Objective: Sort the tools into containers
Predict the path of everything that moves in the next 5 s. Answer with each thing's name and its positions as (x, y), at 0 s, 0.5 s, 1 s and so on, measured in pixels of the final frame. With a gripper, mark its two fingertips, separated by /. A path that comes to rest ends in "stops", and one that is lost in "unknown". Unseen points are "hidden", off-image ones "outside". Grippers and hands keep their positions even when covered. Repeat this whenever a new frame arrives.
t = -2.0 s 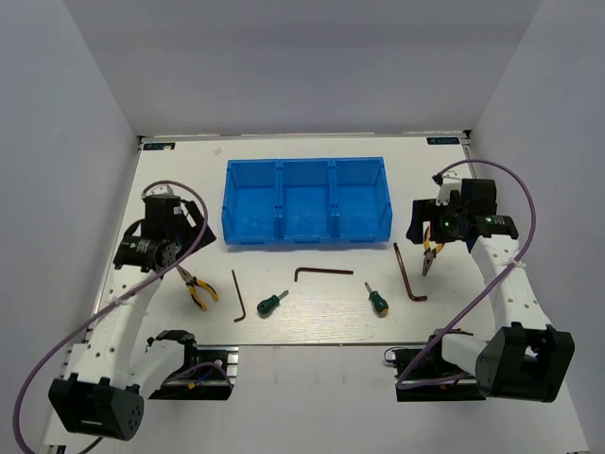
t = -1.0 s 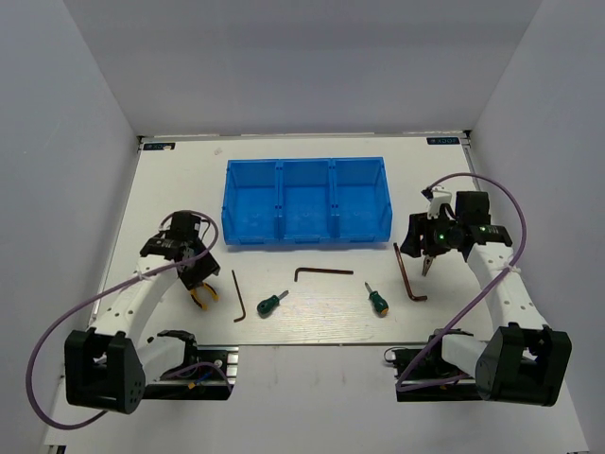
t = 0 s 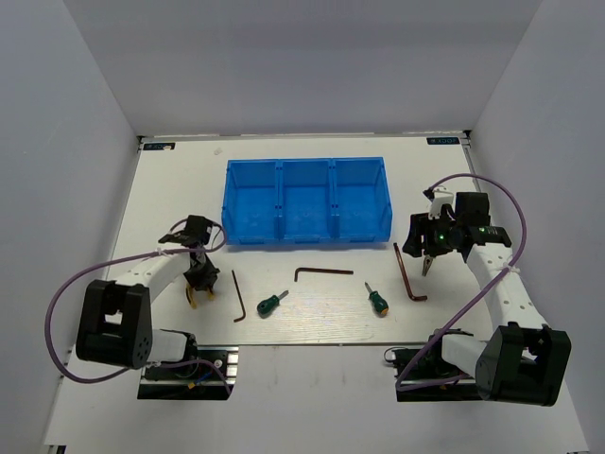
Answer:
yellow-handled pliers: (198, 287) (199, 214) (246, 198) (253, 208) stops
yellow long-nose pliers: (431, 251) (431, 251) (431, 251) (431, 251) (431, 251) (429, 227) (415, 195) (311, 184) (244, 184) (260, 197) (251, 193)
robot's left gripper: (206, 287)/(208, 285) (207, 209)/(210, 207) (261, 192)/(263, 191) (256, 194)/(272, 192) (242, 185)/(263, 186) (239, 220)/(259, 220) (236, 250)/(255, 249) (228, 264)/(247, 259) (225, 272)/(244, 267) (229, 282)/(245, 277) (233, 293)/(239, 291)
robot's right gripper: (404, 248)/(422, 246) (414, 247)/(414, 247) (428, 245)/(433, 245) (432, 241)/(447, 240) (435, 242)/(447, 243) (441, 243)/(441, 243) (425, 173)/(427, 173) (302, 165)/(303, 165) (240, 169)/(241, 168) (254, 183)/(262, 179) (269, 169)/(271, 167)

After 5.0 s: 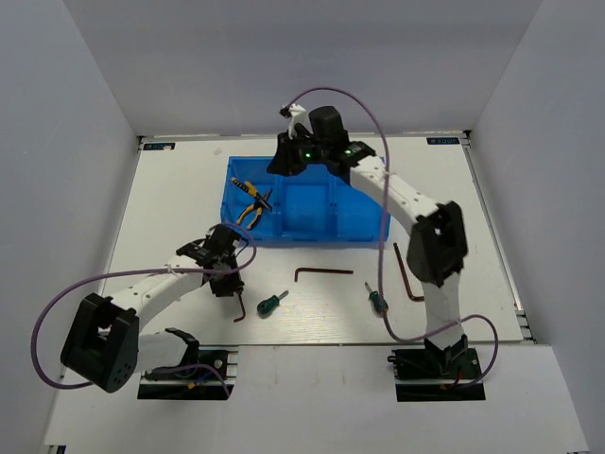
thin hex key: (239, 296) (241, 295) (247, 293) (251, 265) (289, 215) (308, 198) (303, 199) stops
medium dark hex key: (321, 272) (321, 272) (321, 272) (321, 272) (321, 272) (321, 272) (321, 272) (321, 272) (322, 274) (317, 255) (310, 202)
robot's left gripper: (233, 293)/(239, 291) (237, 295)/(243, 294) (247, 293)/(247, 293) (247, 263)/(247, 263) (290, 207)/(290, 207) (303, 188)/(313, 188) (280, 180)/(303, 180) (227, 249)/(252, 248) (237, 270)/(258, 269) (252, 284)/(273, 287) (257, 297)/(277, 303)
robot's right gripper: (269, 169)/(271, 167) (325, 219)/(328, 216) (338, 238)/(346, 230) (344, 267)/(350, 253) (347, 269)/(350, 254) (350, 272)/(352, 255) (341, 274)/(343, 256) (330, 280)/(330, 263) (320, 270)/(320, 270) (314, 259)/(314, 259) (307, 194)/(307, 194)

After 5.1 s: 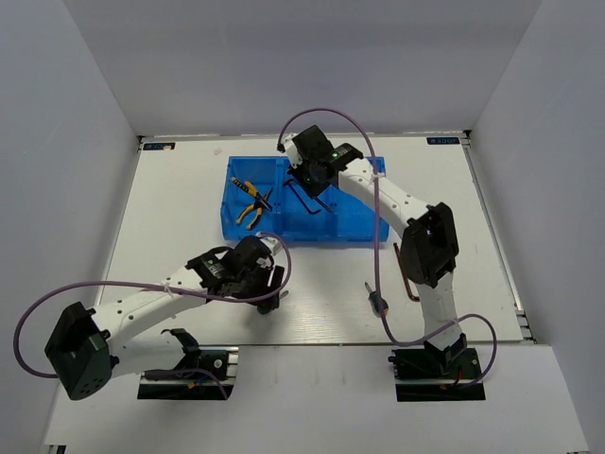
medium dark hex key: (308, 193) (308, 199) (303, 213) (303, 213) (303, 213) (303, 213) (303, 213) (303, 213) (303, 213) (297, 214) (297, 214)
large brown hex key: (406, 274) (406, 274) (406, 274) (406, 274) (406, 274) (404, 274) (396, 271) (342, 207) (311, 191) (306, 208) (307, 210)
robot's left gripper: (257, 298)/(278, 305) (258, 299)/(278, 307) (258, 295)/(279, 303) (276, 277)/(298, 286) (278, 275)/(300, 283) (274, 275)/(297, 282) (271, 274)/(294, 281) (261, 283)/(284, 288) (259, 289)/(282, 296) (266, 294)/(284, 301) (267, 300)/(278, 305)
robot's right gripper: (309, 192)/(309, 192) (308, 198)/(316, 193) (333, 187)/(333, 187) (397, 266)/(415, 259) (396, 278)/(410, 273) (404, 273)/(404, 273) (395, 276)/(395, 276) (325, 188)/(325, 188) (301, 184)/(301, 184) (304, 187)/(313, 185) (346, 248)/(365, 236)

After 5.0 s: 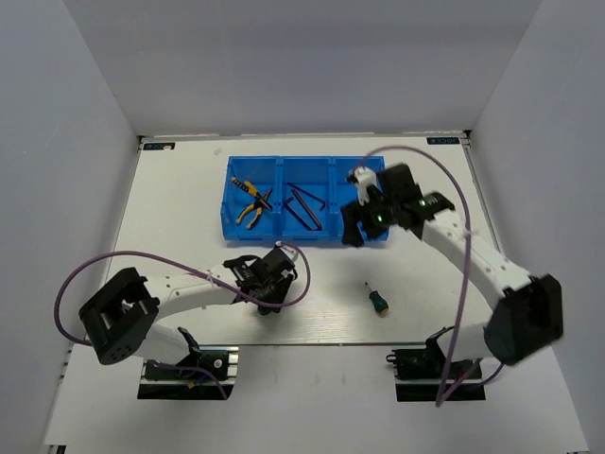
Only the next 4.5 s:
stubby green screwdriver: (270, 304) (272, 302) hidden hidden hidden (361, 207) stops
green screwdriver with orange cap: (377, 301) (377, 301) (377, 301) (378, 301) (379, 299) (380, 299) hidden hidden (345, 196) (345, 196)
robot's left gripper: (266, 299)/(279, 305) (285, 279)/(293, 283) (335, 204)/(343, 207) (344, 174)/(352, 175) (350, 185)/(364, 188) (339, 169)/(358, 173) (253, 227)/(275, 227) (235, 265)/(261, 261) (237, 262)/(266, 258) (241, 260)/(270, 258)
robot's right gripper: (342, 240)/(360, 229) (370, 289)/(388, 273) (375, 303)/(390, 290) (373, 307)/(386, 296) (376, 306)/(384, 299) (377, 294)/(385, 287) (367, 232)/(377, 225) (347, 208)/(366, 196) (362, 212)/(388, 199) (388, 259)/(417, 249)

